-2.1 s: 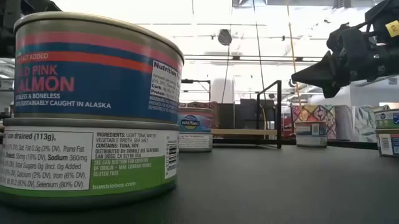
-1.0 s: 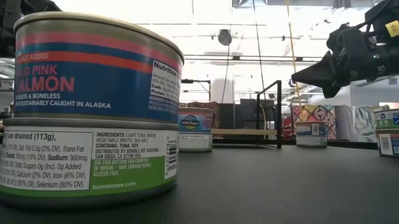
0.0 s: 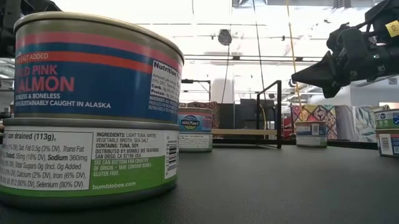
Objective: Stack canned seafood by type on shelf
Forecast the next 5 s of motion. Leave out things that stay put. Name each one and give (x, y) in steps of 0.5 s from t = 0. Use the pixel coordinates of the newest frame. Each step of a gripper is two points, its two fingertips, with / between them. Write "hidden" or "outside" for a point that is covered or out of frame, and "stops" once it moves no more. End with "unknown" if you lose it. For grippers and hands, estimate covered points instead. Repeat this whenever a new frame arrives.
left gripper: (94, 72)/(94, 72) (94, 72)/(94, 72) (94, 72)/(94, 72) (92, 61)/(92, 61) (94, 25)/(93, 26) (120, 21)/(119, 23) (159, 42)/(157, 43) (187, 79)/(183, 79) (192, 99)/(180, 99) (192, 114)/(174, 113) (192, 116)/(176, 115)
right gripper: (291, 76)/(292, 78) (291, 76)/(292, 78) (291, 76)/(292, 78) (291, 75)/(292, 78) (280, 31)/(280, 34) (257, 13)/(258, 17) (235, 18)/(237, 22) (245, 41)/(247, 44) (253, 37)/(255, 40) (269, 30)/(271, 32) (275, 22)/(276, 24)

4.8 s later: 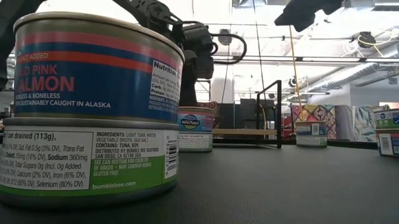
blue and pink salmon can: (194, 119) (196, 118) (198, 117) (202, 110) (208, 95) (198, 103) (189, 110) (180, 116) (175, 120) stops
left gripper: (192, 116)/(175, 116) (193, 115)/(177, 114) (193, 113)/(180, 113) (197, 107)/(184, 107) (203, 94)/(190, 95) (192, 101)/(180, 102) (184, 107)/(173, 108) (177, 113)/(167, 113) (173, 117)/(163, 117) (173, 117)/(161, 117) (178, 113)/(160, 113)

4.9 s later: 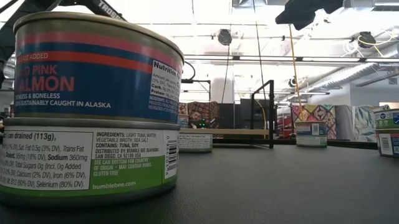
left gripper: (176, 116)/(158, 116) (186, 100)/(167, 101) (205, 97)/(183, 98) (199, 112)/(182, 111) (190, 118)/(179, 117) (187, 115)/(182, 114) (193, 82)/(188, 81) (170, 35)/(163, 34) (125, 24)/(114, 24) (113, 31)/(100, 31) (124, 17)/(103, 21)
right gripper: (276, 21)/(277, 24) (275, 20)/(277, 23) (274, 19)/(276, 22) (274, 19)/(276, 22) (274, 19)/(276, 22) (274, 19)/(276, 22) (274, 19)/(276, 22) (268, 17)/(270, 20) (256, 17)/(258, 21) (247, 7)/(249, 10) (248, 0)/(249, 1)

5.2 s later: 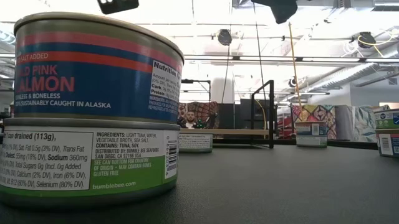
left gripper: (131, 6)/(105, 13) (149, 33)/(109, 29) (163, 47)/(121, 41) (169, 52)/(129, 43) (170, 53)/(126, 44) (170, 53)/(120, 45) (170, 54)/(117, 47) (170, 54)/(116, 49) (168, 54)/(115, 49) (168, 56)/(118, 52) (168, 57)/(123, 53)

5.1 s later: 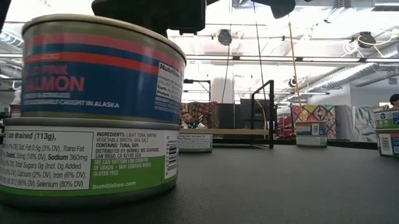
blue and pink salmon can: (104, 70) (151, 67) (198, 58) (197, 86) (180, 105) (166, 116) (162, 119) (156, 120) stops
left gripper: (168, 57)/(125, 53) (187, 54)/(152, 50) (204, 49)/(175, 49) (191, 82)/(175, 83) (175, 101)/(163, 101) (160, 109)/(153, 110) (156, 113)/(148, 113) (150, 116)/(143, 116) (150, 116)/(143, 116) (154, 109)/(143, 108) (151, 84)/(139, 83)
right gripper: (250, 0)/(252, 1) (252, 1)/(254, 4) (267, 5)/(269, 9) (269, 7)/(271, 11) stops

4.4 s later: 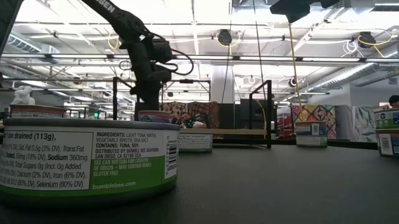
left gripper: (154, 114)/(144, 113) (152, 89)/(140, 88) (150, 64)/(136, 63) (111, 58)/(108, 55) (71, 76)/(79, 72) (66, 81)/(71, 78) (54, 99)/(60, 93) (49, 107)/(54, 101) (49, 109)/(53, 104) stops

